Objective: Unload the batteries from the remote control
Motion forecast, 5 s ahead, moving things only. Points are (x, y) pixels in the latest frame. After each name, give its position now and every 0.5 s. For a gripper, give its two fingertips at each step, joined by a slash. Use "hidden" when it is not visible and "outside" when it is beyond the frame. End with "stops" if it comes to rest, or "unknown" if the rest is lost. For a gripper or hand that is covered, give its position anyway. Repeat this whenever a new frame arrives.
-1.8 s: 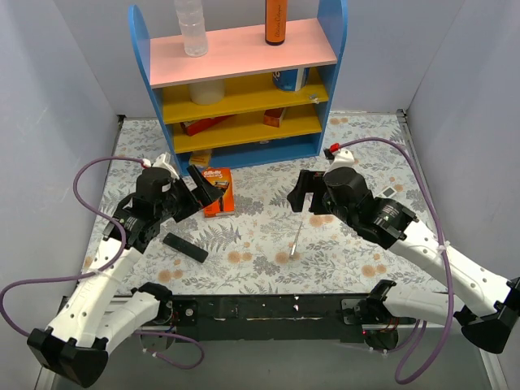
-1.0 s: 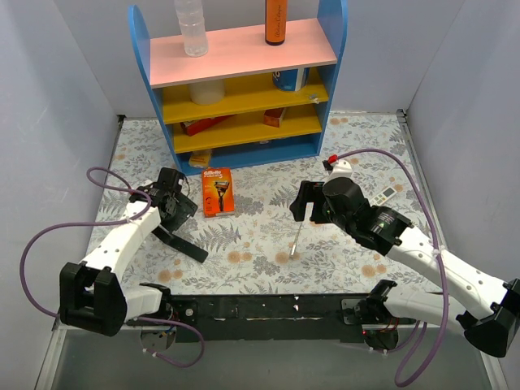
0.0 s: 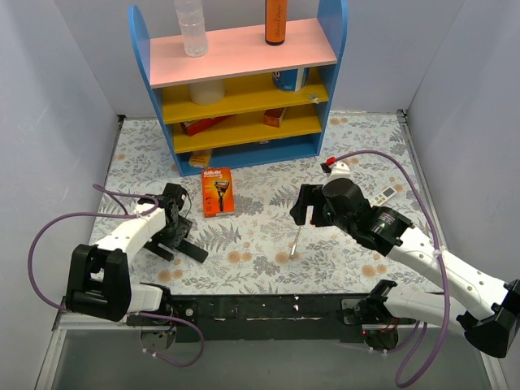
black remote control: (185, 248) (185, 248) (205, 236) (221, 225) (226, 221) (227, 221) (228, 220) (231, 223) (233, 226) (233, 228) (241, 223)
black battery cover: (198, 254) (198, 254) (214, 247) (228, 241) (232, 239) (233, 238) (234, 237) (238, 239) (241, 241) (242, 243) (249, 240)
robot's left gripper: (170, 258)/(183, 237) (174, 256)/(182, 242) (189, 241)/(195, 231) (219, 222)/(223, 215) (225, 216)/(227, 211) (226, 213)/(227, 210) (225, 220)/(230, 210) (224, 220)/(230, 212) (224, 224)/(230, 215) (230, 220)/(232, 218) (236, 211)/(237, 210)
robot's right gripper: (291, 211)/(316, 209) (289, 213)/(313, 210) (269, 228)/(286, 218) (232, 240)/(243, 233) (226, 238)/(230, 233) (228, 237)/(229, 236) (232, 239)/(236, 237) (235, 244)/(242, 240) (239, 247)/(246, 242) (239, 246)/(246, 241) (245, 227)/(258, 218)

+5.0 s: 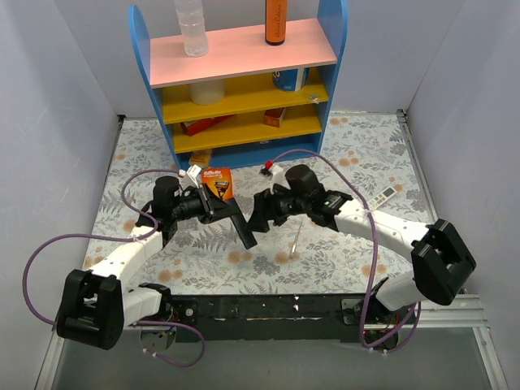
black remote control: (241, 223) (244, 222) (245, 218) (246, 221) (245, 222) (242, 220) (240, 220) (238, 222) (237, 223) (234, 225) (228, 232)
black battery cover: (249, 240) (252, 240) (254, 236) (254, 238) (253, 239) (251, 237) (248, 236) (247, 237) (248, 240) (253, 248) (261, 256)
robot's left gripper: (236, 211)/(237, 210) (240, 210)/(241, 209) (241, 205)/(242, 205) (241, 207)/(241, 207) (238, 208)/(239, 207) (237, 209)/(238, 208) (234, 208)/(235, 207) (232, 210)/(233, 209) (230, 212)/(232, 210) (227, 212)/(229, 211) (222, 223)/(224, 221)
robot's right gripper: (245, 228)/(258, 219) (252, 229)/(255, 226) (246, 225)/(248, 225) (249, 234)/(250, 234) (251, 237)/(252, 237) (252, 240)/(254, 240) (255, 245)/(256, 245) (250, 238)/(258, 238) (238, 238)/(249, 232) (241, 240)/(250, 235) (246, 242)/(256, 237)

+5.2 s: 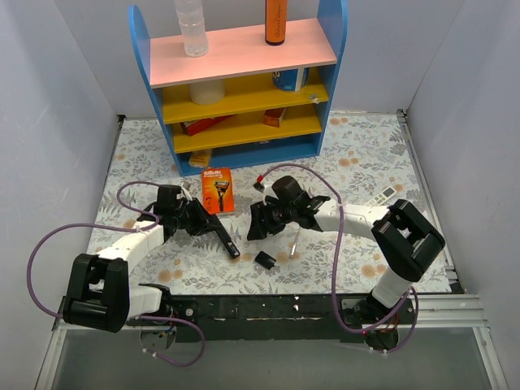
white remote control: (378, 201) (378, 201) (378, 201) (378, 201) (378, 201) (376, 201) (350, 199) (289, 197) (260, 210) (254, 215) (252, 216)
white battery cover: hidden hidden hidden hidden hidden hidden hidden (294, 213) (270, 228) (265, 233) (262, 232)
robot's left gripper: (218, 226)/(220, 224) (210, 237)/(218, 230) (199, 230)/(220, 214) (208, 219)/(227, 210) (207, 217)/(226, 208) (206, 216)/(226, 207) (208, 216)/(226, 207) (223, 211)/(233, 202) (235, 205)/(238, 197) (245, 208)/(248, 200) (248, 202)/(249, 199)
robot's right gripper: (248, 237)/(258, 232) (264, 222)/(277, 219) (323, 192)/(343, 200) (365, 187)/(382, 198) (368, 191)/(383, 202) (368, 201)/(378, 209) (350, 202)/(358, 206) (282, 205)/(285, 205) (263, 219)/(263, 218) (257, 225)/(256, 224) (255, 224)/(254, 224)

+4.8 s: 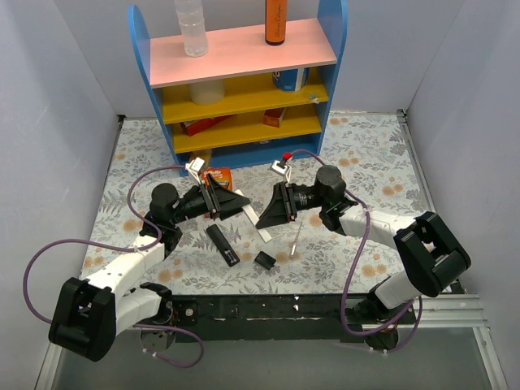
white remote control: (253, 216) (251, 215) (246, 216) (241, 221) (240, 223) (241, 223) (237, 223) stops
white battery cover: (263, 234) (261, 230) (257, 229) (252, 232) (252, 234) (253, 235) (248, 234) (246, 233) (245, 235) (246, 239) (251, 238)
robot's left gripper: (248, 206)/(250, 200) (247, 204)/(248, 200) (236, 210)/(241, 202) (232, 215)/(237, 207) (230, 215)/(236, 207) (229, 217)/(235, 209) (225, 217)/(232, 209) (221, 215)/(228, 207) (224, 214)/(230, 206) (224, 217)/(230, 209) (221, 212)/(228, 204)
robot's right gripper: (256, 225)/(255, 224) (255, 225)/(254, 225) (250, 216)/(259, 212) (245, 226)/(253, 222) (247, 228)/(252, 226) (248, 229)/(252, 227) (252, 234)/(257, 231) (245, 235)/(259, 228) (239, 227)/(248, 225) (242, 234)/(245, 232) (244, 233)/(253, 230)

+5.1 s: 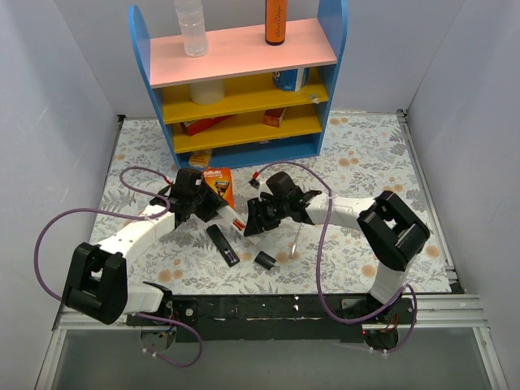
white remote control: (233, 220) (224, 216) (195, 216) (193, 235) (194, 240) stops
thin clear-handled screwdriver: (296, 241) (296, 241) (296, 241) (296, 241) (296, 241) (296, 241) (296, 241) (296, 241) (274, 228) (262, 230) (261, 230)
robot's left gripper: (220, 211)/(227, 203) (211, 208)/(218, 200) (180, 206)/(189, 199) (181, 230)/(191, 225) (181, 238)/(196, 229) (184, 223)/(208, 208) (195, 219)/(217, 206) (197, 219)/(218, 206) (216, 219)/(229, 209) (243, 223)/(251, 215) (250, 227)/(258, 219)
robot's right gripper: (245, 233)/(253, 230) (252, 232)/(260, 229) (257, 230)/(265, 226) (266, 228)/(275, 224) (277, 225)/(289, 224) (293, 232)/(302, 234) (295, 241)/(302, 242) (294, 243)/(299, 244) (278, 233)/(278, 233) (261, 231)/(261, 231) (261, 230)/(261, 230)

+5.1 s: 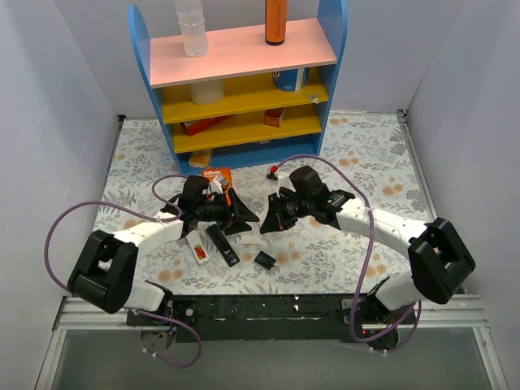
thin clear-handled screwdriver: (261, 230) (261, 230) (262, 224) (263, 213) (263, 212) (261, 207) (257, 205) (250, 228) (249, 242) (251, 241) hidden
robot's left gripper: (252, 227)/(259, 219) (256, 225)/(258, 223) (258, 218)/(259, 216) (256, 198)/(256, 196) (253, 200)/(254, 199) (253, 200)/(253, 198) (231, 196)/(245, 175) (199, 213)/(216, 195) (199, 222)/(216, 206) (194, 227)/(212, 212) (185, 225)/(201, 207)
robot's right gripper: (261, 230)/(261, 230) (260, 231)/(260, 231) (261, 223)/(268, 216) (265, 217)/(276, 210) (262, 215)/(268, 211) (262, 214)/(262, 214) (270, 209)/(271, 209) (260, 229)/(261, 228) (255, 245)/(256, 246) (257, 225)/(258, 225) (253, 237)/(253, 235)

